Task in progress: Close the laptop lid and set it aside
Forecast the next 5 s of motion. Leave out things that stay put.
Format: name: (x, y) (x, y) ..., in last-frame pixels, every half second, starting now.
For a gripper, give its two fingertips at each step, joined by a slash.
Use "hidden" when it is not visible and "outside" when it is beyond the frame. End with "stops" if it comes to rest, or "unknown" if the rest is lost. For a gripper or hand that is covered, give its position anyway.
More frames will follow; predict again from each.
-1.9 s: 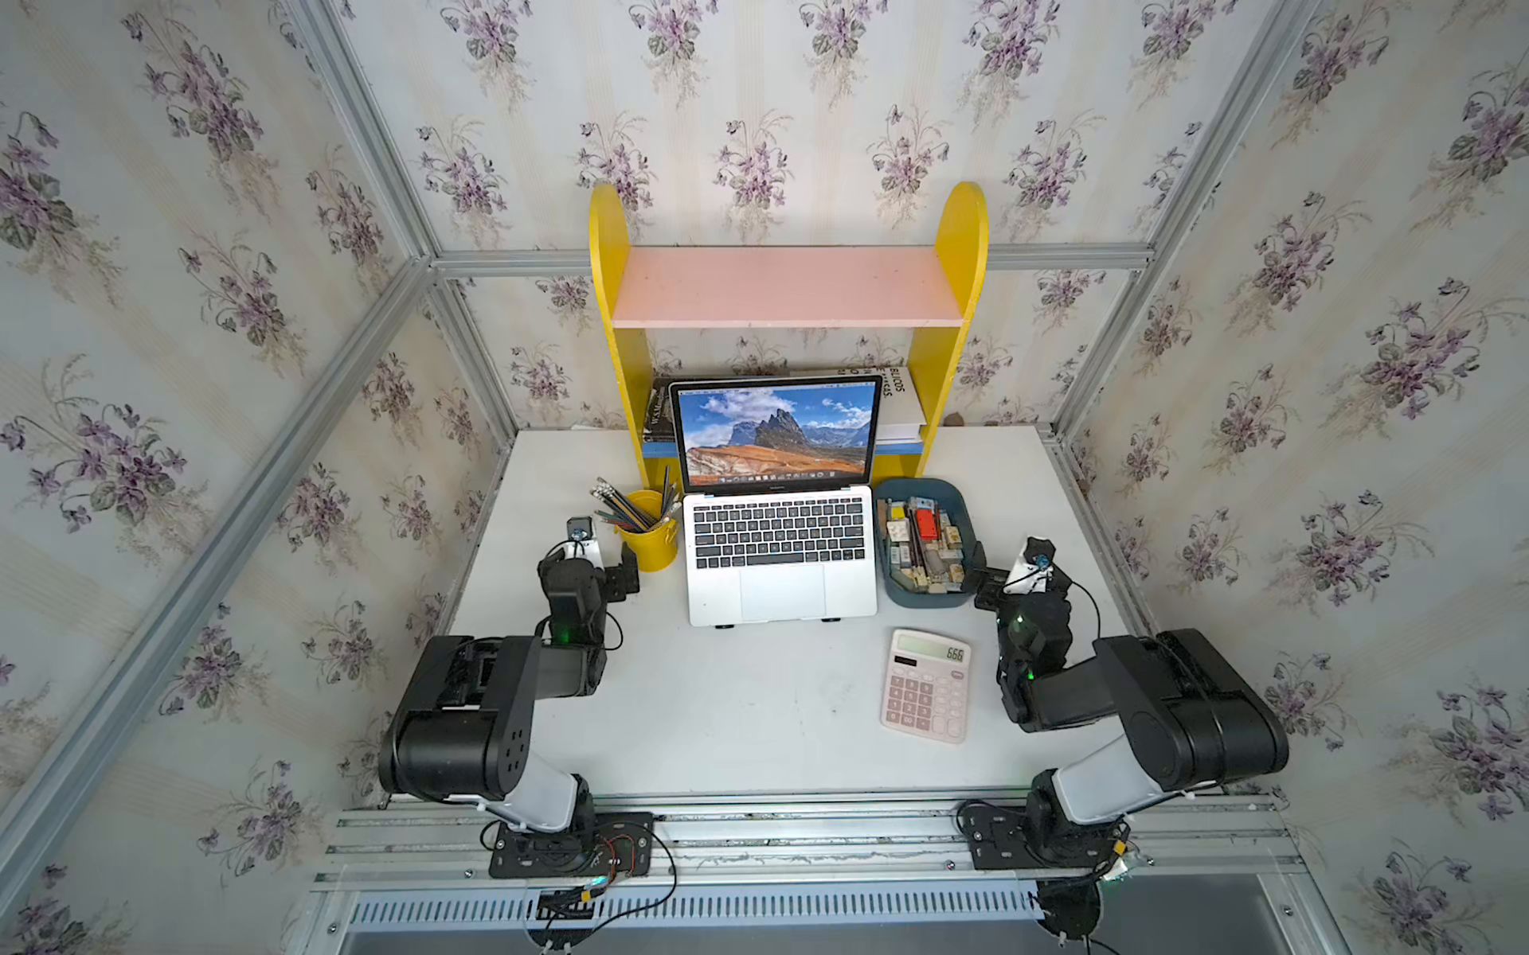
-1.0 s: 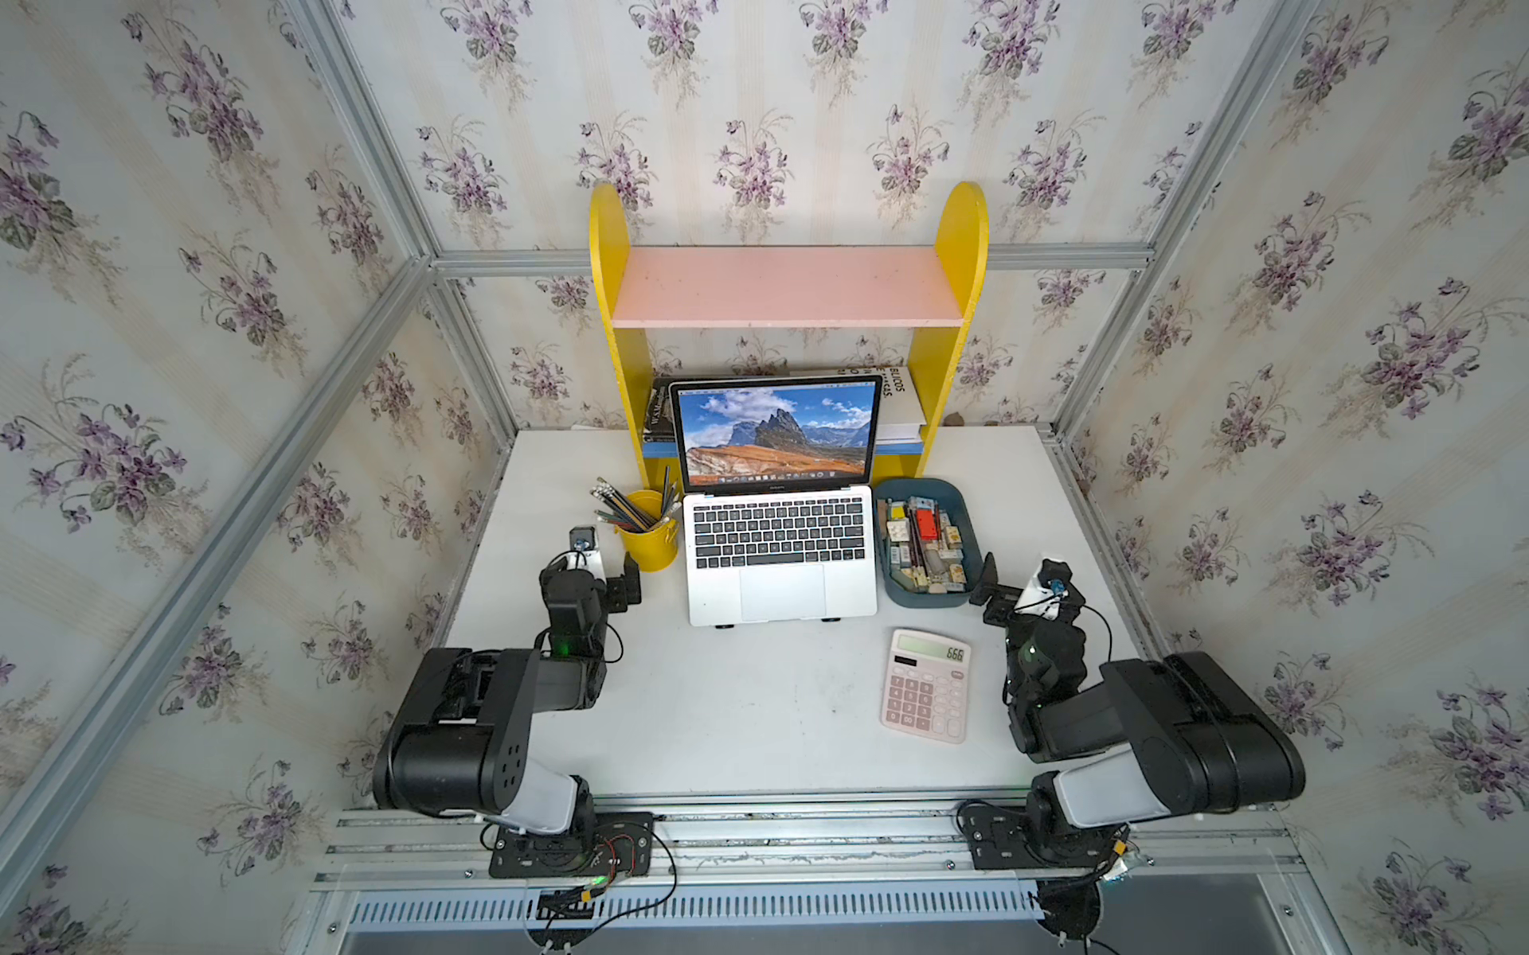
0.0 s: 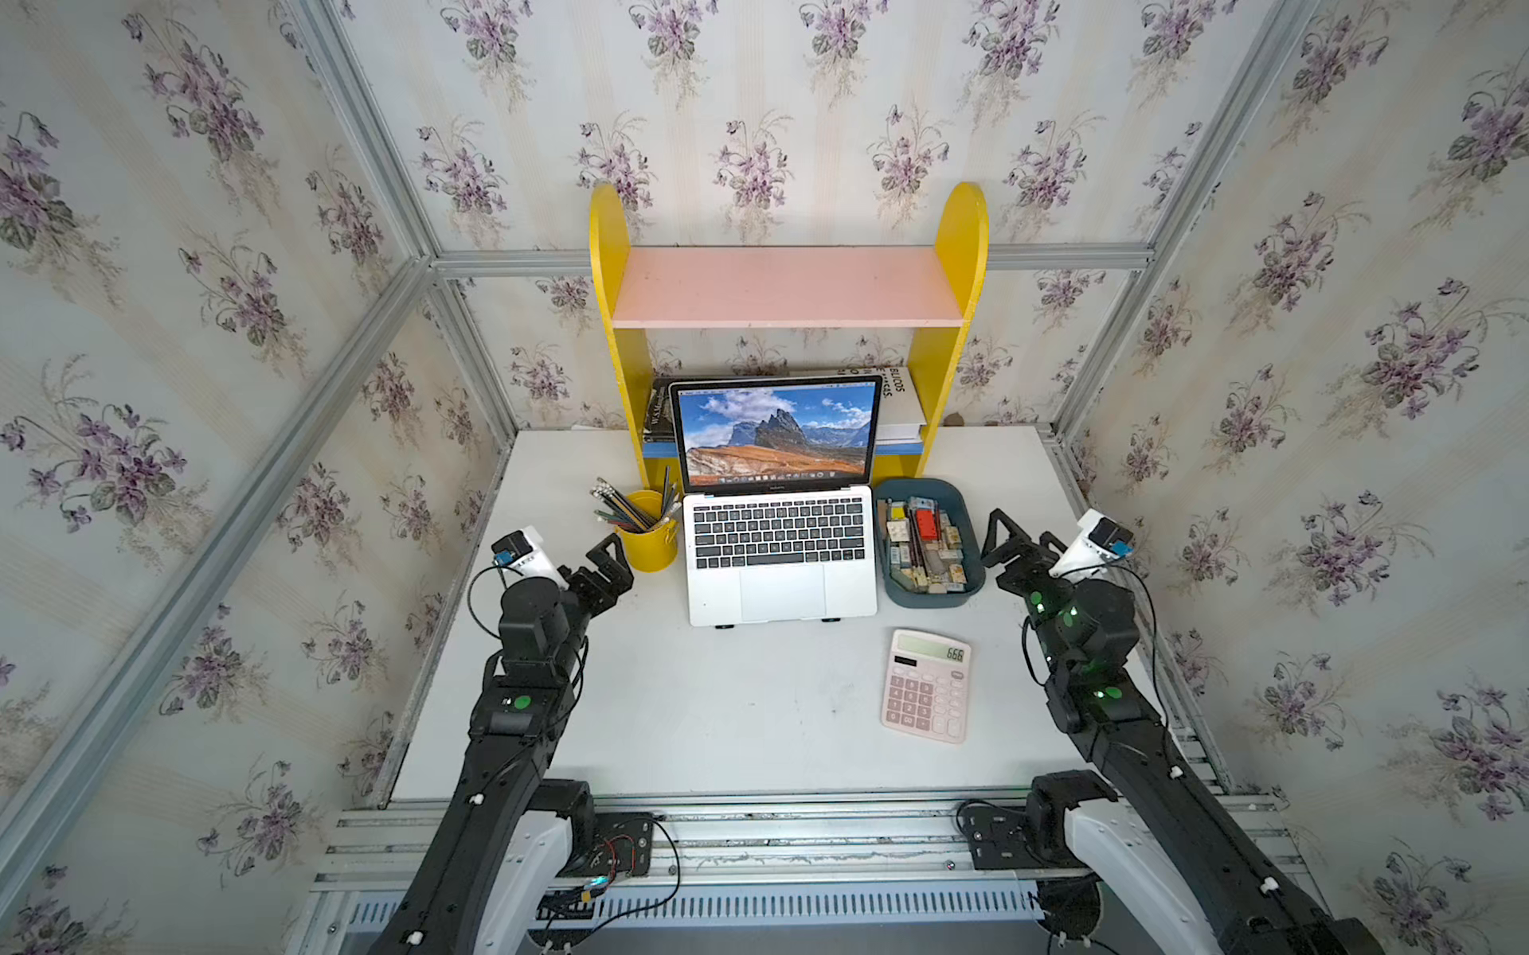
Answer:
robot's left gripper: (566, 567)/(614, 538) (603, 594)/(644, 566) (626, 615)/(661, 589) (635, 622)/(668, 599) stops
robot's right gripper: (996, 511)/(1043, 533) (925, 472)/(965, 477) (851, 426)/(898, 422) (811, 404)/(863, 391) (791, 392)/(844, 372) (765, 404)/(810, 359) (762, 415)/(796, 358) (768, 418)/(795, 357) (770, 426)/(791, 365) (772, 433)/(790, 371) (773, 446)/(789, 382)

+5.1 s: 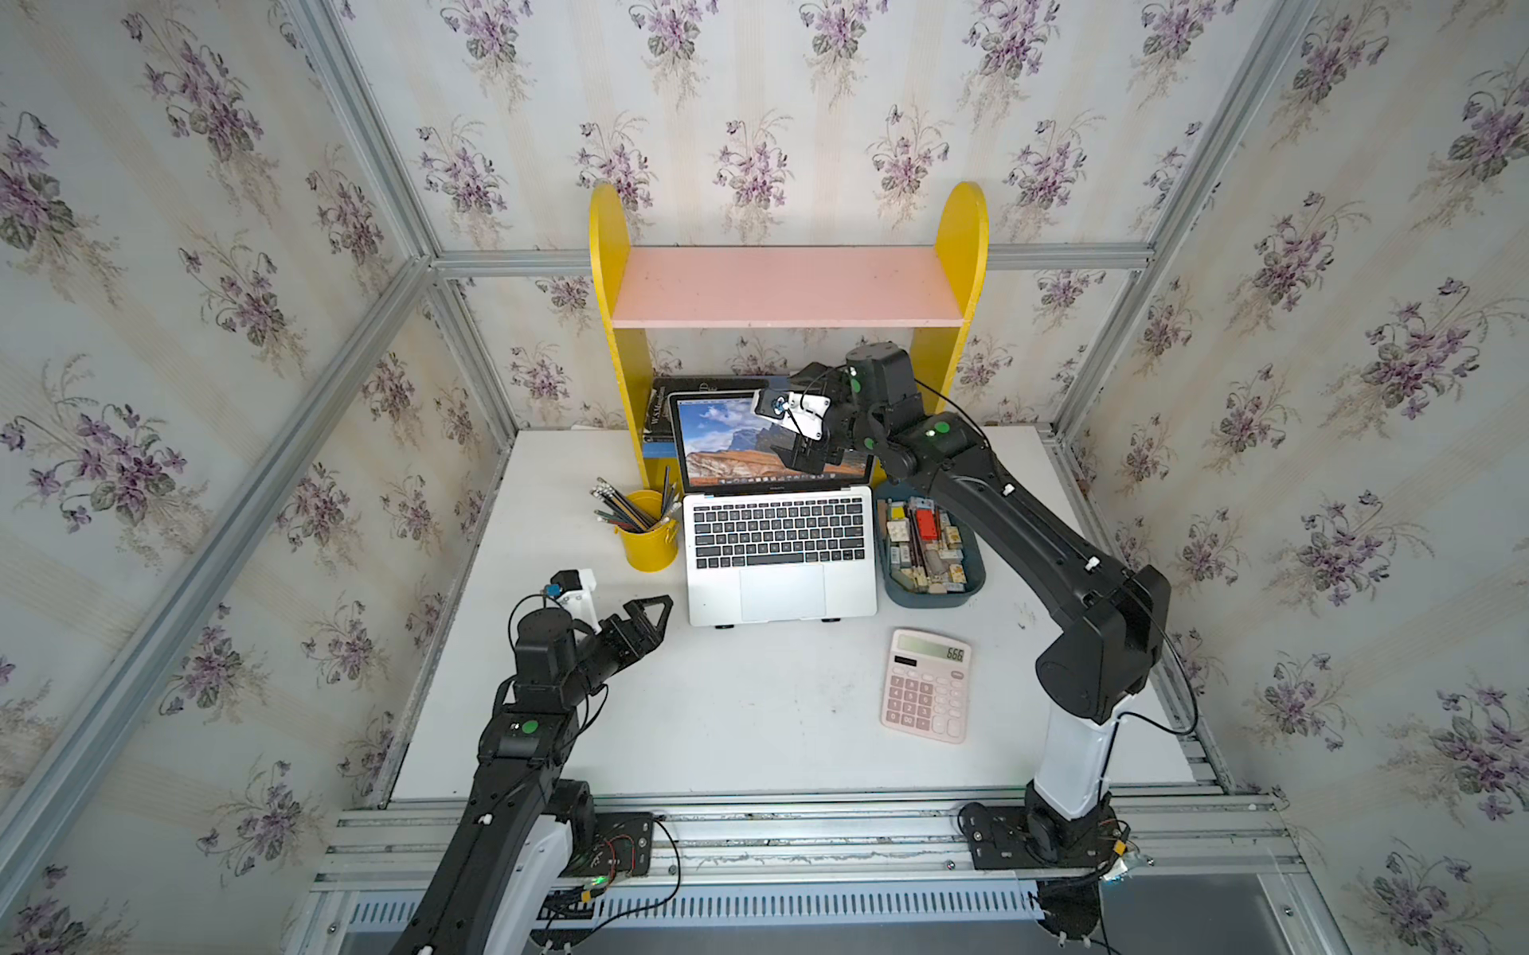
silver laptop: (779, 506) (776, 516) (776, 530) (779, 552) stops
robot's right gripper: (773, 448)/(789, 384) (770, 471)/(785, 404) (766, 505)/(780, 437) (768, 555)/(780, 486) (776, 605)/(785, 536) (777, 630)/(786, 562) (776, 649)/(786, 583) (772, 659)/(782, 595) stops

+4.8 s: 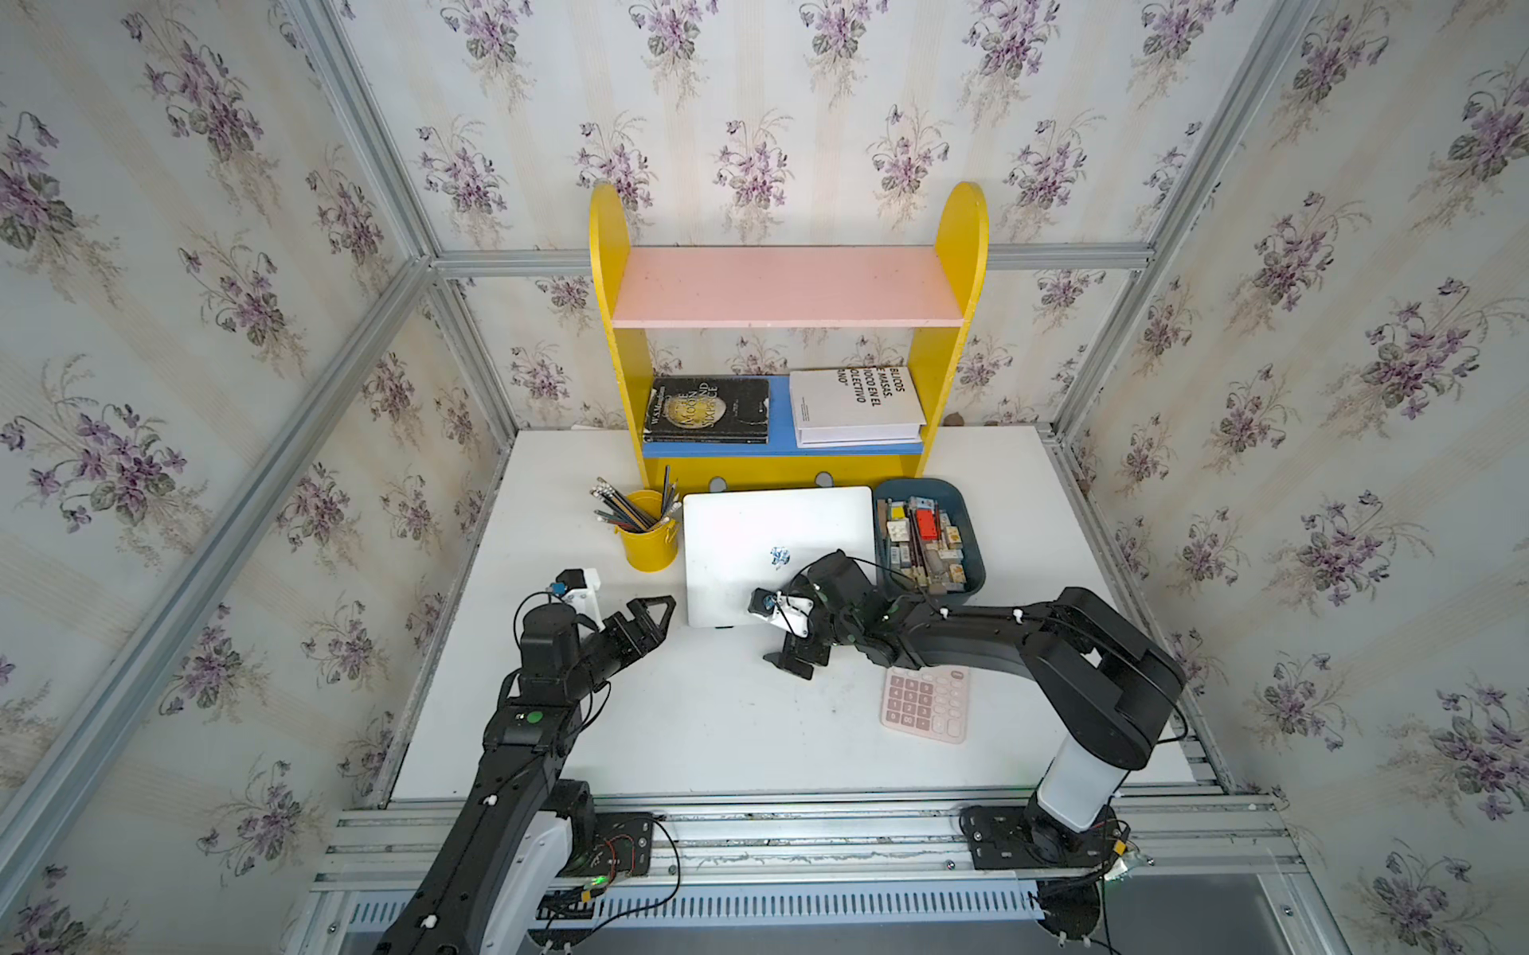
robot's left gripper: (639, 623)/(672, 601) (642, 625)/(675, 603) (661, 628)/(692, 607) (678, 630)/(708, 608) (683, 622)/(712, 600) (684, 620)/(713, 598) (687, 616)/(715, 594) stops
robot's right gripper: (766, 656)/(779, 598) (774, 650)/(793, 594) (812, 600)/(851, 568) (842, 572)/(877, 563) (839, 580)/(876, 578) (837, 584)/(879, 581) (834, 583)/(877, 579) (832, 578)/(870, 576) (834, 577)/(867, 576) (840, 575)/(868, 575) (846, 572)/(867, 572)

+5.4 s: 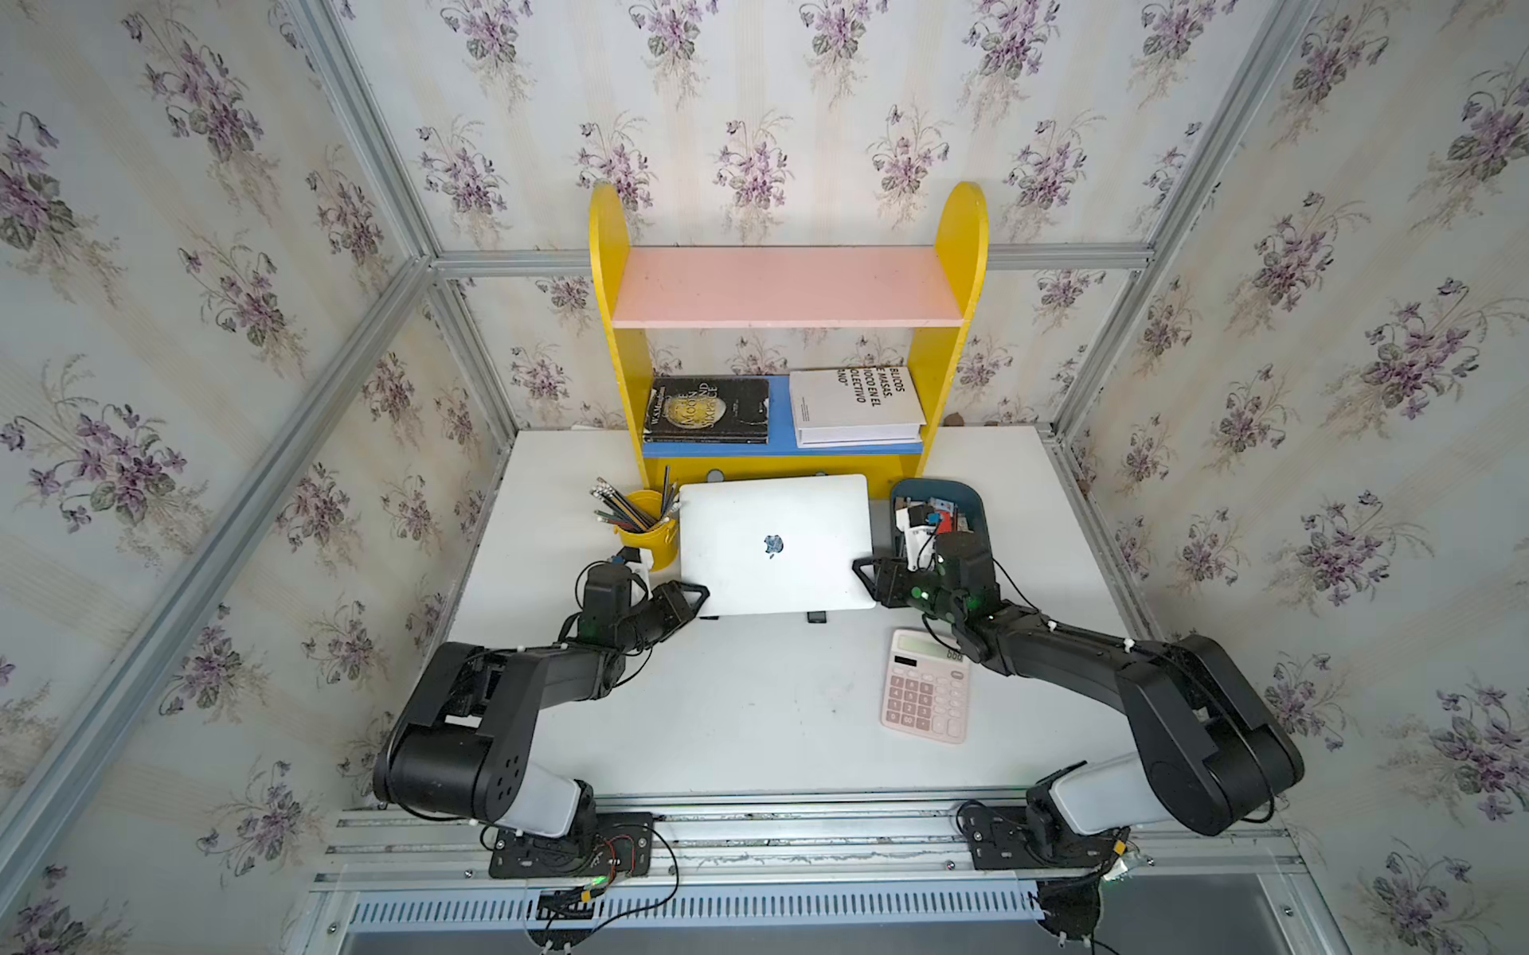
silver laptop: (774, 544) (774, 540) (776, 533) (778, 531) (779, 530) (781, 530) (781, 520) (781, 502) (781, 475) (781, 449) (781, 425)
robot's left gripper: (693, 605)/(709, 593) (693, 601)/(707, 590) (693, 592)/(705, 583) (690, 589)/(701, 581) (690, 588)/(698, 581) (687, 585)/(696, 578) (684, 575)/(692, 569) (680, 556)/(687, 551) (675, 533)/(683, 528) (671, 501)/(679, 496) (672, 475)/(680, 470)
robot's right gripper: (851, 565)/(868, 565) (856, 560)/(870, 560) (857, 555)/(868, 556) (860, 552)/(870, 553) (865, 554)/(872, 555) (868, 553)/(875, 555) (872, 548)/(879, 549) (876, 530)/(882, 531) (878, 509)/(885, 510) (880, 485)/(886, 487) (880, 458)/(887, 460)

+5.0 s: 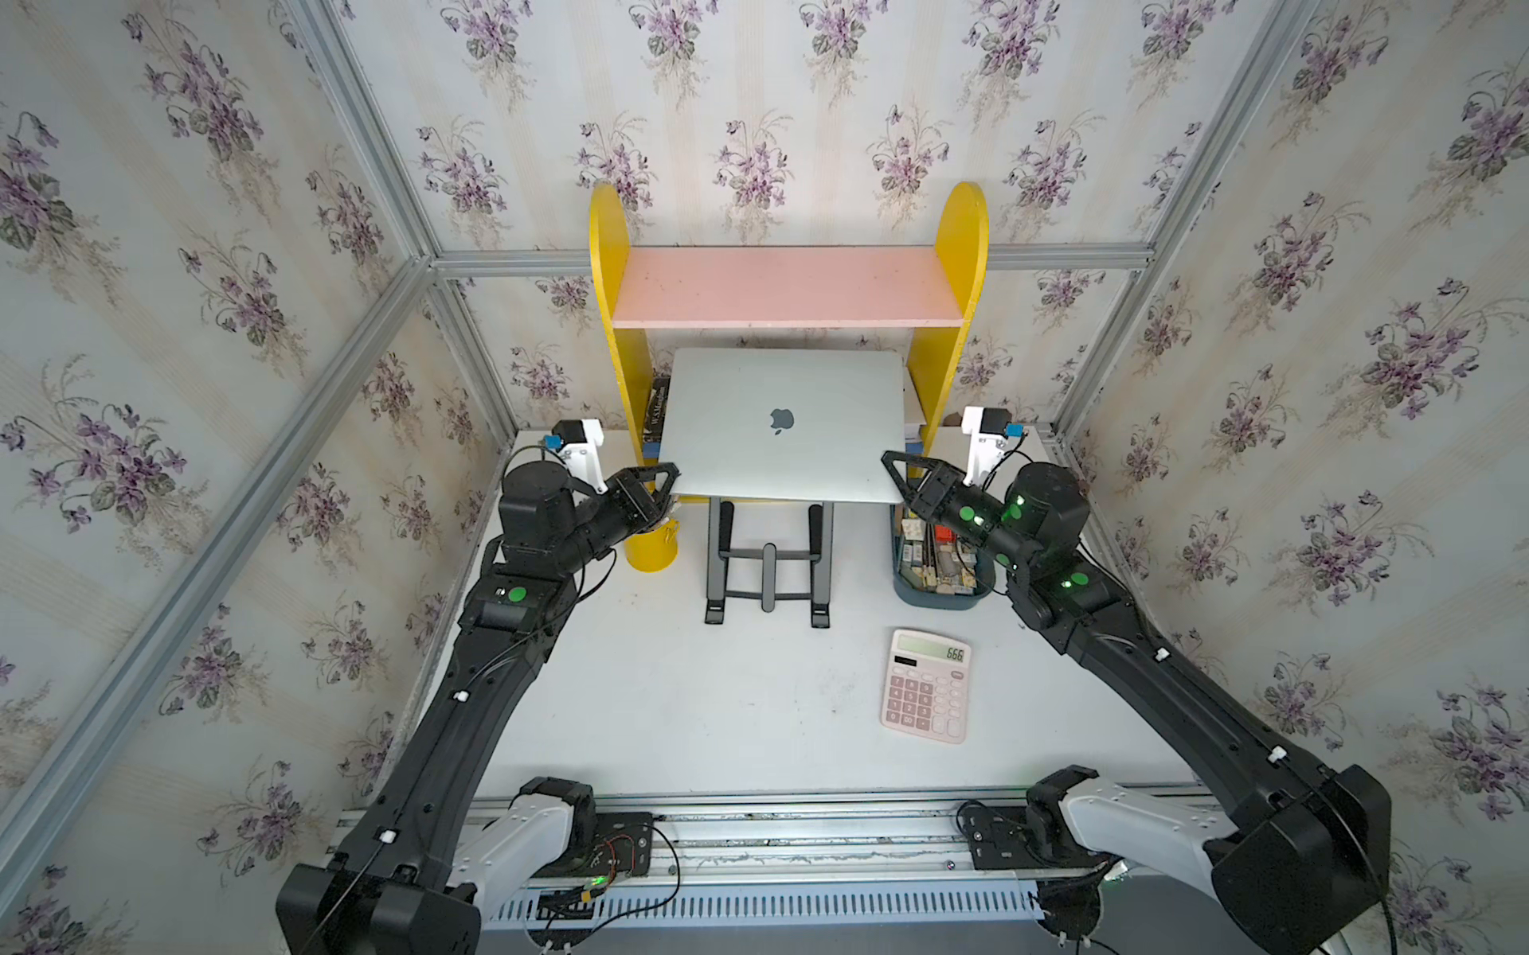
silver laptop: (781, 425) (784, 392) (787, 359) (790, 333) (793, 320) (793, 305) (794, 300) (796, 296) (793, 293) (785, 292) (779, 294)
robot's left gripper: (672, 475)/(680, 470) (672, 446)/(681, 440) (672, 411)/(681, 404) (677, 379)/(685, 372) (687, 363)/(695, 355) (686, 344)/(694, 337) (688, 341)/(696, 334) (690, 335)/(697, 328) (691, 329)/(697, 321) (692, 331)/(704, 316) (700, 327)/(716, 307)
robot's right gripper: (880, 458)/(887, 460) (883, 429)/(891, 432) (883, 398)/(891, 402) (886, 365)/(894, 370) (887, 348)/(894, 354) (883, 335)/(889, 342) (885, 326)/(891, 333) (884, 323)/(890, 330) (883, 318)/(890, 326) (874, 309)/(883, 319) (866, 302)/(879, 316)

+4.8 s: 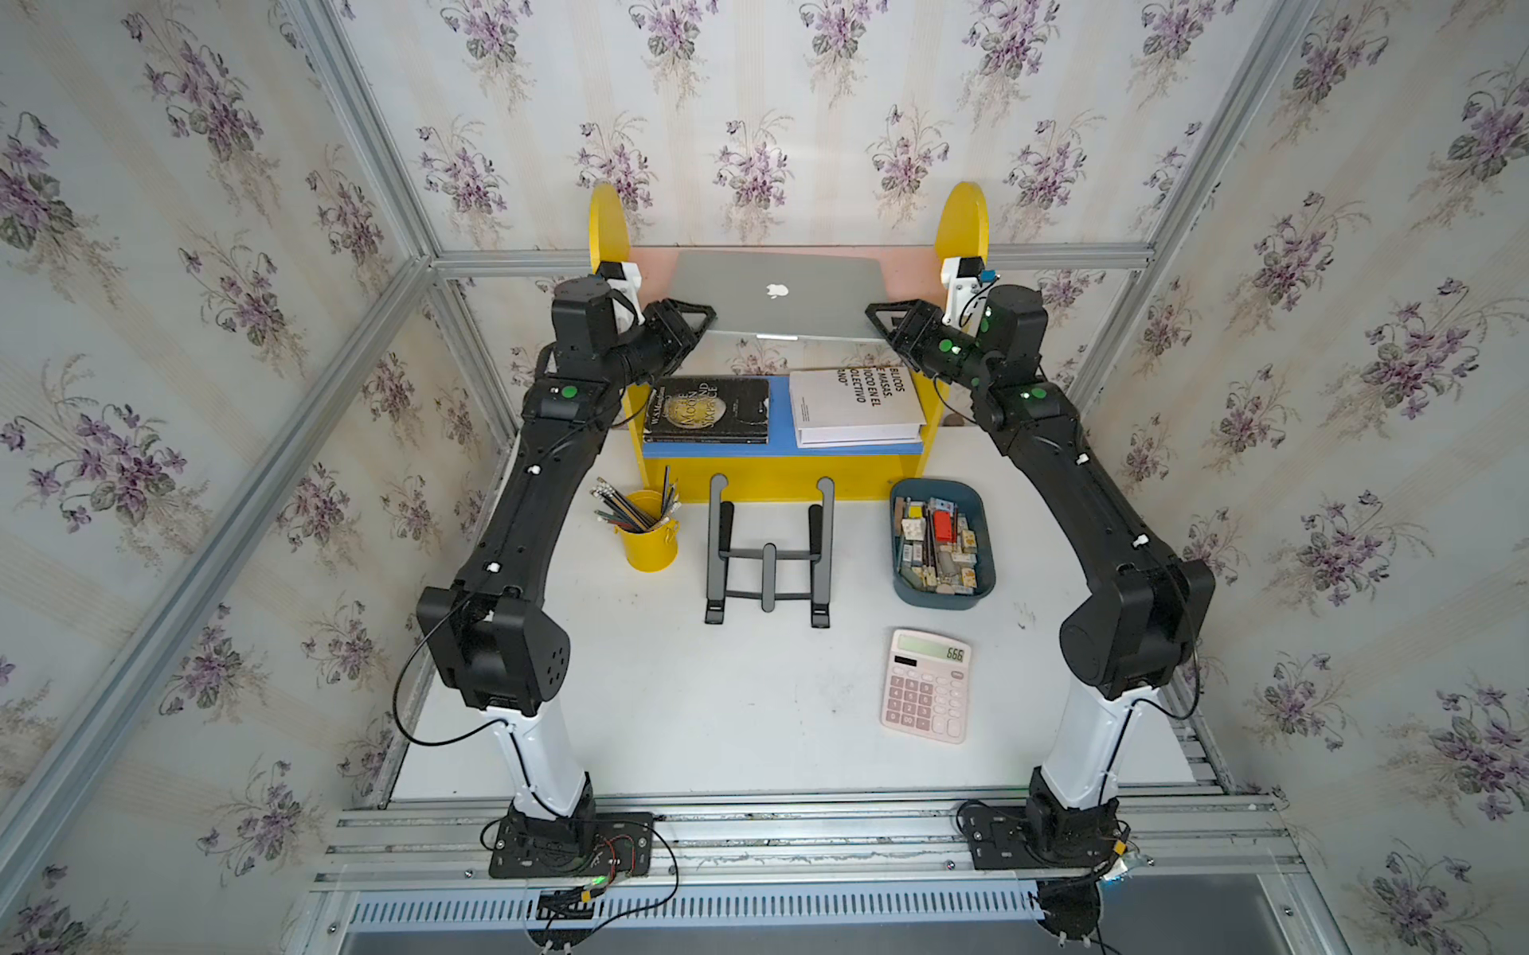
robot's left gripper: (699, 326)/(712, 309) (701, 331)/(721, 305) (696, 340)/(722, 308) (685, 357)/(710, 331) (686, 367)/(699, 356) (698, 374)/(699, 373) (711, 361)/(712, 360) (718, 350)/(719, 349) (724, 339)/(725, 339) (726, 330)/(727, 329) (726, 324)/(727, 324)
robot's right gripper: (867, 308)/(877, 320) (869, 300)/(884, 315) (886, 304)/(904, 319) (899, 326)/(918, 336) (878, 354)/(890, 355) (853, 365)/(854, 365) (841, 358)/(842, 358) (834, 350)/(836, 350) (839, 333)/(841, 334) (843, 326)/(845, 326) (846, 322)/(847, 323)

